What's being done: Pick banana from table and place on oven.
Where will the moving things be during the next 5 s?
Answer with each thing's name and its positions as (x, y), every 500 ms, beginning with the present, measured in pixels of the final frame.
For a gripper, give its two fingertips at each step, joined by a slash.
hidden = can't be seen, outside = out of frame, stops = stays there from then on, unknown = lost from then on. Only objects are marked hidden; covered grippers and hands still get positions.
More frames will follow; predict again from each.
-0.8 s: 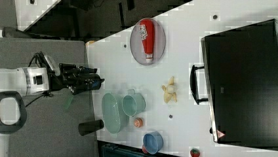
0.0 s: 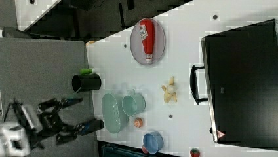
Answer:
peeled banana plush toy: (170, 91) (170, 91) (170, 91) (170, 89) (170, 87) (165, 88) (139, 92) (86, 93) (135, 91) (186, 97) (234, 111)
black two-finger robot gripper: (83, 100)/(96, 120) (116, 93)/(128, 110) (149, 87)/(160, 100) (161, 86)/(170, 95) (166, 86)/(173, 92) (164, 88)/(170, 91) (136, 92)/(145, 97) (84, 94)/(95, 99) (133, 92)/(142, 98) (180, 96)/(188, 105) (223, 106)/(228, 119)

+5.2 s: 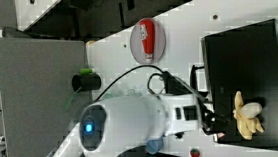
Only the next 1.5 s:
black two-finger robot gripper: (225, 105)/(232, 120) (173, 101)/(181, 117) (121, 98)/(130, 115) (75, 94)/(86, 112)

